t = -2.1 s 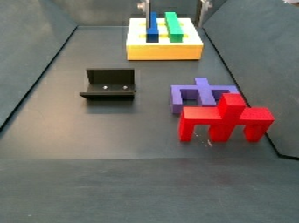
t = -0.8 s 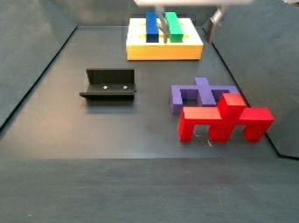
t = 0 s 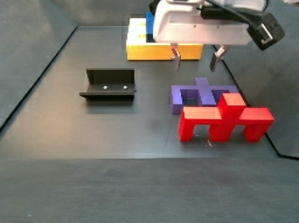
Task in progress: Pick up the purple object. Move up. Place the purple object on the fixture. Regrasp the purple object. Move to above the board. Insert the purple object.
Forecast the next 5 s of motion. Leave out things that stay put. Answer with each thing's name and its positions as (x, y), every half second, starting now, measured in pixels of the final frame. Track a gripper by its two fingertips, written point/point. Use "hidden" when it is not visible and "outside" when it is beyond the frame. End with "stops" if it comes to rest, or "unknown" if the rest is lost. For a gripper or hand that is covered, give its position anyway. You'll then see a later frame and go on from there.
purple three-legged block: (204, 95) (204, 95) (204, 95) (204, 95) (206, 95) (203, 94) (203, 92) (207, 90) (205, 77) (196, 63) (177, 47)
gripper: (176, 69)/(210, 69) (179, 76)/(212, 77) (182, 84)/(214, 85) (186, 86)/(217, 87) (194, 86)/(209, 87) (192, 85)/(206, 86) (192, 84)/(206, 84) (195, 83)/(210, 84) (197, 67)/(212, 68) (182, 49)/(198, 49) (166, 32)/(182, 32)

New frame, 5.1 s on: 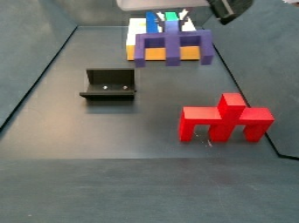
purple three-legged block: (173, 43) (147, 49) (129, 50) (117, 55) (114, 62) (110, 66) (106, 70) (106, 73) (108, 75) stops
gripper: (162, 31)/(178, 31) (139, 36)/(154, 37) (122, 35)/(137, 37) (109, 40)/(125, 41) (106, 46)/(122, 47) (102, 51)/(118, 52) (94, 53)/(110, 53) (100, 57)/(115, 57) (88, 53)/(123, 53) (85, 47)/(120, 48) (88, 49)/(123, 50)

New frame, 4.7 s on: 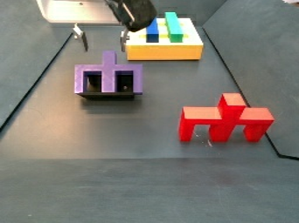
gripper: (86, 48)/(121, 49) (88, 50)/(123, 51) (88, 50)/(123, 51) (91, 43)/(127, 45) (87, 42)/(123, 42) (87, 48)/(123, 49) (90, 57)/(124, 59) (91, 61)/(124, 62) (100, 61)/(115, 61) (99, 58)/(114, 58) (101, 60)/(116, 61)

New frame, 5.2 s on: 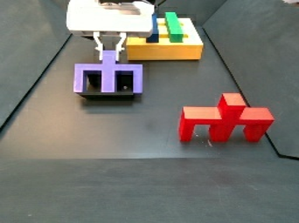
purple three-legged block: (108, 74) (100, 39) (92, 1) hidden hidden hidden (164, 0) (163, 0) stops
gripper: (102, 61)/(117, 61) (92, 24)/(110, 25) outside outside outside outside outside outside outside outside outside

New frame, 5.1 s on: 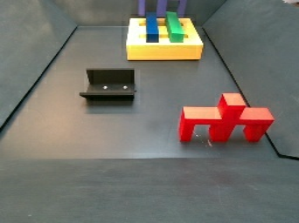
purple three-legged block: (162, 1) (163, 3) (164, 6) (161, 7) (163, 11) stops
gripper: outside outside outside outside outside outside outside outside outside outside (157, 0)/outside

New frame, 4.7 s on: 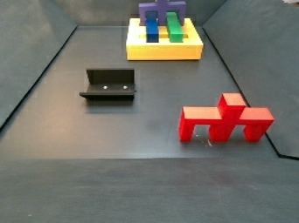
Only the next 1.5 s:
purple three-legged block: (162, 12) (162, 13) (162, 16) (162, 18)
gripper: outside (156, 0)/(167, 0) (155, 7)/(165, 7) (155, 7)/(166, 7)

